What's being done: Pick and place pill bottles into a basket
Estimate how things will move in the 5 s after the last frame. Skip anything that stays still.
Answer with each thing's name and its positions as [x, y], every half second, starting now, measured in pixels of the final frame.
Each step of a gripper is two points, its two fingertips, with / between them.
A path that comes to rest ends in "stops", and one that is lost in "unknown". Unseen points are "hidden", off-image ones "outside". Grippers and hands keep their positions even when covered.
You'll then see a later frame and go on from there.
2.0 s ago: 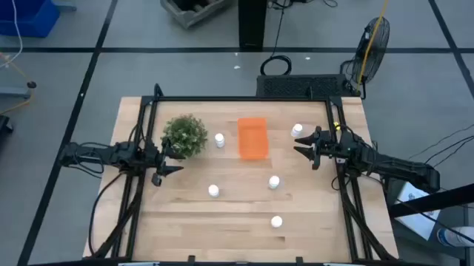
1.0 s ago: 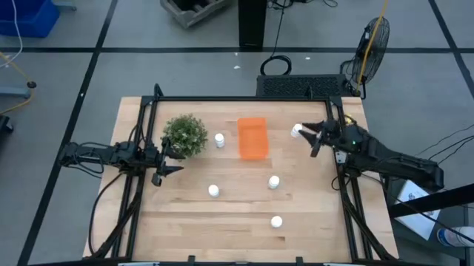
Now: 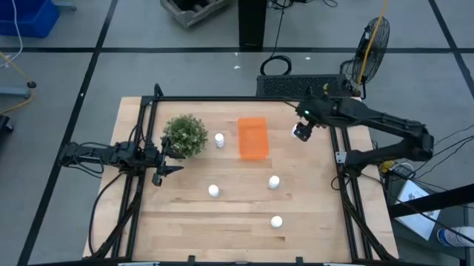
white pill bottle: [296, 131] [296, 131] [296, 131] [296, 131] [296, 131] [296, 131] [296, 131] [296, 131] [289, 128] [278, 124] [266, 119]
robot's right gripper: [298, 122]/[308, 109] [296, 124]/[305, 113] [294, 128]/[303, 118] [293, 134]/[302, 124] [290, 132]/[299, 122] [290, 130]/[299, 121] [290, 131]/[299, 121] [291, 131]/[300, 122] [293, 129]/[299, 124] [289, 126]/[292, 122] [266, 117]/[269, 112]

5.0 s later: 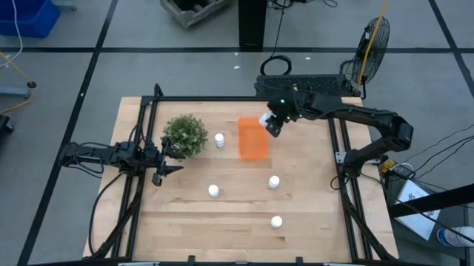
white pill bottle: [266, 119] [258, 124] [256, 128] stops
robot's left gripper: [186, 158]/[184, 168] [186, 159]/[184, 168] [186, 159]/[184, 168] [186, 159]/[184, 168] [186, 159]/[184, 168] [186, 159]/[184, 168] [186, 159]/[184, 168] [186, 150]/[185, 159] [191, 138]/[193, 147] [202, 123]/[205, 132] [211, 123]/[213, 135]
robot's right gripper: [266, 117]/[269, 112] [260, 127]/[262, 122] [256, 128]/[259, 122] [254, 129]/[256, 124] [252, 134]/[257, 124] [252, 122]/[258, 111] [281, 126]/[285, 114] [296, 135]/[298, 124] [294, 137]/[297, 126] stops

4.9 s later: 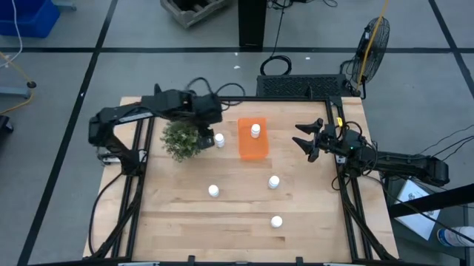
white pill bottle: [219, 140] [219, 140] [219, 140] [219, 140] [219, 140] [219, 140] [219, 140] [219, 140] hidden hidden [237, 127]
robot's left gripper: [211, 123]/[213, 133] [221, 126]/[221, 142] [224, 129]/[223, 144] [219, 130]/[219, 144] [218, 133]/[217, 147] [221, 132]/[222, 146] [220, 132]/[220, 146] [220, 133]/[220, 145] [221, 137]/[221, 144] [225, 134]/[224, 142] [236, 115]/[236, 123]

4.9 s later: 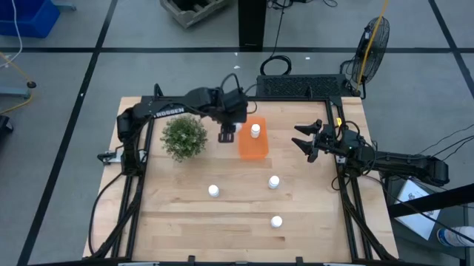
white pill bottle: [236, 126] [240, 131] [244, 135] [245, 139] [246, 143] [246, 146] stops
robot's left gripper: [235, 118]/[235, 126] [240, 118]/[240, 126] [244, 129]/[244, 136] [244, 136]/[243, 142] [244, 139]/[244, 146] [247, 140]/[245, 154] [247, 132]/[247, 148] [227, 159]/[222, 178] [217, 174]/[213, 194] [215, 176]/[212, 195] [217, 180]/[213, 198]

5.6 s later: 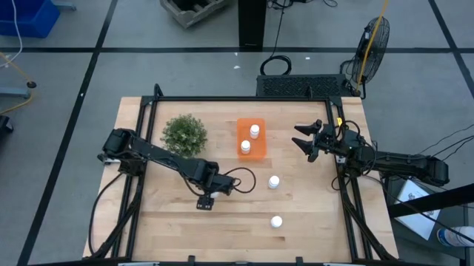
white pill bottle: [213, 191] [213, 191] [213, 191] [215, 188] hidden [243, 124] [244, 127] [244, 129] [243, 130] stops
robot's left gripper: [213, 181]/[211, 199] [215, 181]/[212, 199] [215, 183]/[213, 197] [216, 183]/[214, 190] [228, 162]/[226, 170] [240, 119]/[239, 127] [245, 120]/[243, 128] [244, 122]/[243, 130] [241, 126]/[240, 133] stops

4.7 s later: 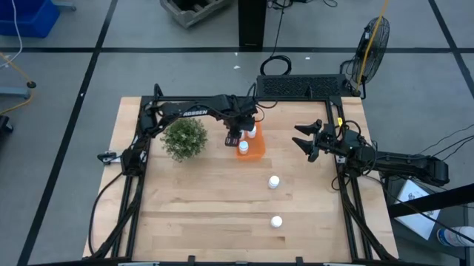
robot's left gripper: [240, 128]/[239, 135] [241, 129]/[240, 136] [241, 129]/[240, 136] [241, 129]/[240, 136] [243, 127]/[242, 137] [252, 115]/[252, 125] [252, 110]/[252, 122] [229, 114]/[230, 126] [209, 118]/[211, 130] [207, 124]/[209, 136] [203, 122]/[205, 134]
robot's right gripper: [293, 138]/[295, 128] [293, 138]/[295, 128] [293, 138]/[295, 128] [293, 138]/[295, 128] [293, 138]/[295, 128] [293, 138]/[295, 128] [290, 145]/[292, 135] [291, 156]/[291, 142] [275, 163]/[277, 147] [274, 169]/[279, 155] [278, 176]/[283, 163]

